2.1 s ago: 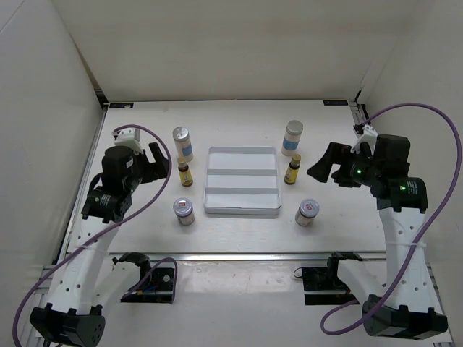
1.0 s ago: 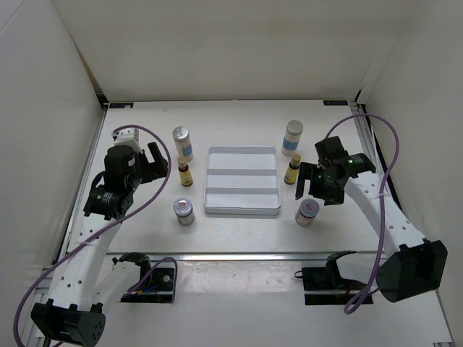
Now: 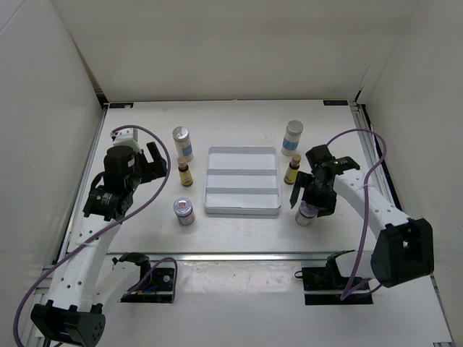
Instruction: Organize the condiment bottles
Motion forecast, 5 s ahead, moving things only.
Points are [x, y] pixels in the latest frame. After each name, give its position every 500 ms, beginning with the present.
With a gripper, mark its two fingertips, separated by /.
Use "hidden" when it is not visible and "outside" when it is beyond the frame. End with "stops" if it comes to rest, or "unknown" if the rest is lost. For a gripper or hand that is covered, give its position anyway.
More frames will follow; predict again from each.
short spice jar with red-marked lid: [307, 213] [302, 206] [288, 196] [271, 195] stops
short spice jar with red-marked lid: [184, 211] [184, 211] [184, 211] [184, 211] [184, 211] [184, 211] [184, 211] [184, 211] [189, 207] [210, 190] [213, 192]
robot's left gripper: [139, 167]/[164, 161] [137, 167]/[162, 161] [137, 167]/[162, 161] [137, 168]/[162, 162] [144, 174]/[168, 168] [173, 194]/[194, 191] [168, 211]/[191, 205] [172, 210]/[193, 205] [178, 202]/[196, 200] [202, 184]/[220, 185] [206, 186]/[225, 188]
robot's right gripper: [293, 207]/[317, 215] [297, 210]/[314, 215] [273, 183]/[291, 182] [263, 199]/[280, 195] [260, 200]/[283, 194] [265, 177]/[292, 172] [266, 180]/[293, 175] [267, 183]/[293, 178] [269, 184]/[296, 179] [273, 184]/[301, 180] [278, 186]/[305, 182]

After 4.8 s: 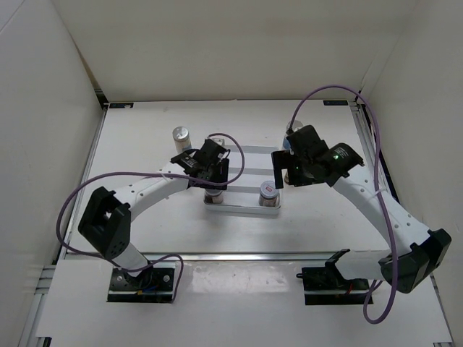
small yellow-label bottle: [292, 170] [292, 170] [292, 170] [292, 170] [291, 161] [276, 155] [270, 166] [267, 171] stops
small yellow-label bottle: hidden [184, 172] [184, 172] [184, 172] [184, 172] [184, 172] [184, 172] [184, 172] [184, 172] [184, 172] [186, 162]
robot's left gripper: [206, 184]/[224, 186] [204, 177]/[228, 180] [145, 157]/[174, 156] [140, 173]/[167, 171] [141, 173]/[168, 171] [142, 173]/[168, 171] [142, 173]/[169, 172] [152, 173]/[178, 172] [165, 157]/[190, 159] [173, 162]/[192, 163] [179, 159]/[187, 159]
robot's right gripper: [277, 184]/[304, 180] [286, 180]/[314, 178] [286, 170]/[310, 169] [288, 166]/[302, 165] [292, 162]/[299, 161] [278, 155]/[285, 153] [269, 169]/[276, 167] [262, 173]/[285, 166] [275, 148]/[302, 142] [280, 155]/[308, 149] [283, 156]/[311, 150]

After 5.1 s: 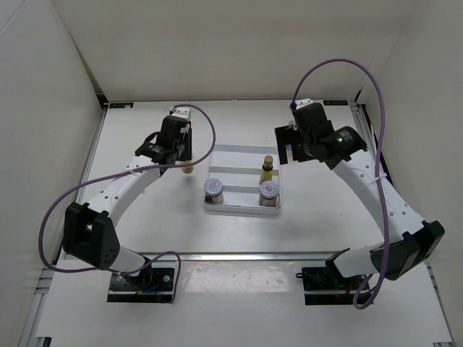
small yellow-label bottle: [186, 160] [213, 158] [215, 170] stops
tall blue-label shaker: [292, 138] [292, 138] [292, 138] [292, 138] [292, 138] [292, 137] [290, 138] [269, 140] [269, 144] [267, 147] [266, 147]
robot's left gripper: [180, 151]/[189, 151] [206, 148]/[215, 150] [210, 159]/[223, 162] [204, 144]/[227, 149] [152, 145]/[178, 144] [153, 159]/[178, 159] [151, 165]/[177, 164] [152, 165]/[177, 165] [156, 139]/[181, 138] [165, 126]/[188, 126] [171, 133]/[194, 134]
robot's right gripper: [283, 156]/[311, 150] [283, 157]/[312, 152] [286, 156]/[314, 151] [290, 140]/[317, 139] [284, 141]/[308, 140] [287, 133]/[304, 134] [284, 132]/[299, 132] [266, 141]/[281, 138] [265, 148]/[282, 145] [265, 139]/[288, 135] [268, 133]/[293, 128]

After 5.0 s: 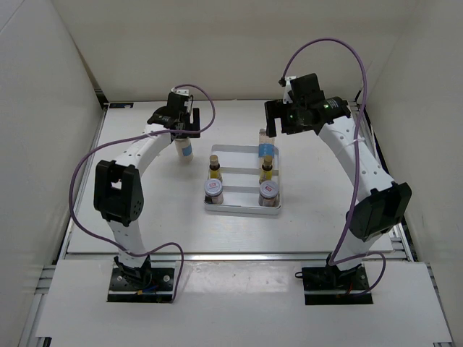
tall blue-label shaker: [183, 144] [187, 144] [205, 135] [220, 140] [223, 148] [221, 150] [226, 148] [223, 148] stops
robot's left gripper: [171, 133]/[194, 134] [177, 137]/[192, 137] [193, 115]/[209, 116] [211, 129]/[226, 131] [214, 138]/[231, 141] [206, 134]/[227, 139] [158, 116]/[183, 117] [163, 132]/[187, 133] [163, 136]/[187, 136] stops
robot's right gripper: [268, 133]/[293, 128] [271, 137]/[295, 133] [274, 137]/[298, 133] [272, 135]/[295, 134] [267, 133]/[288, 132] [263, 135]/[283, 134] [261, 139]/[274, 139] [263, 138]/[276, 137] [259, 141]/[271, 136] [263, 142]/[277, 137] [265, 142]/[279, 137]

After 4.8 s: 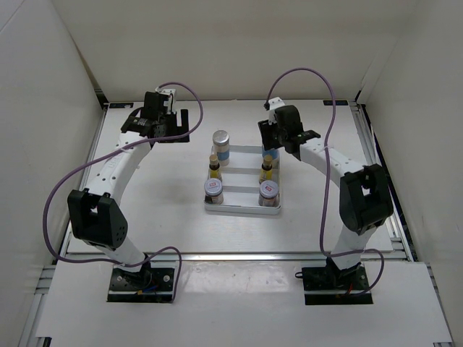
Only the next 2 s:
robot's left gripper: [163, 138]/[187, 138] [164, 139]/[187, 139] [164, 141]/[187, 141] [164, 144]/[187, 144] [153, 141]/[178, 141]
robot's right gripper: [265, 141]/[279, 136] [266, 143]/[279, 138] [264, 148]/[280, 142] [261, 126]/[285, 119] [278, 119]/[306, 112]

